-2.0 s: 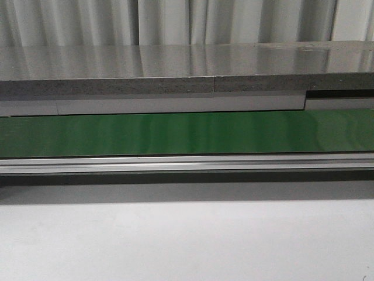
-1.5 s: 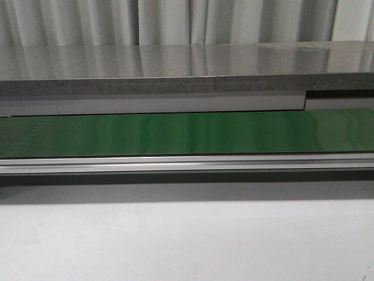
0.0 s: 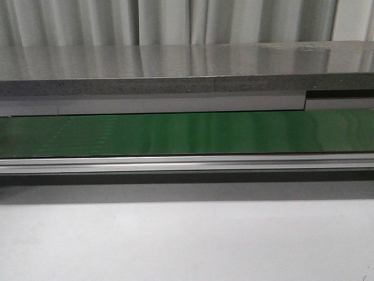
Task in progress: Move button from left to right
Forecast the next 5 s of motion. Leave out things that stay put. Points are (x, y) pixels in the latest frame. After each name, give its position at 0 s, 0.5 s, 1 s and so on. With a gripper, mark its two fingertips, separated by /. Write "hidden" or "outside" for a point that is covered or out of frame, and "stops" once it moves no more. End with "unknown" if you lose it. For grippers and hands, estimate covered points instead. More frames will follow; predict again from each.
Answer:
black push button with yellow cap: hidden (1, 123) (10, 122) (19, 128) (36, 128) (60, 128) (81, 127) (102, 127) (126, 127) (151, 126) (177, 125)

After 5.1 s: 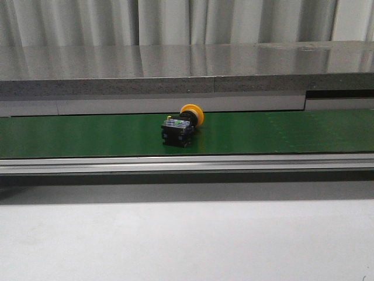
black push button with yellow cap: (182, 125) (205, 125) (229, 124) (252, 124) (257, 122) (301, 98) (363, 62) hidden hidden hidden hidden
robot's right gripper: outside (313, 45)/(363, 57) (238, 90)/(280, 98) (225, 120)/(265, 127) (233, 134)/(258, 138) (251, 98)/(277, 100) outside outside outside outside outside

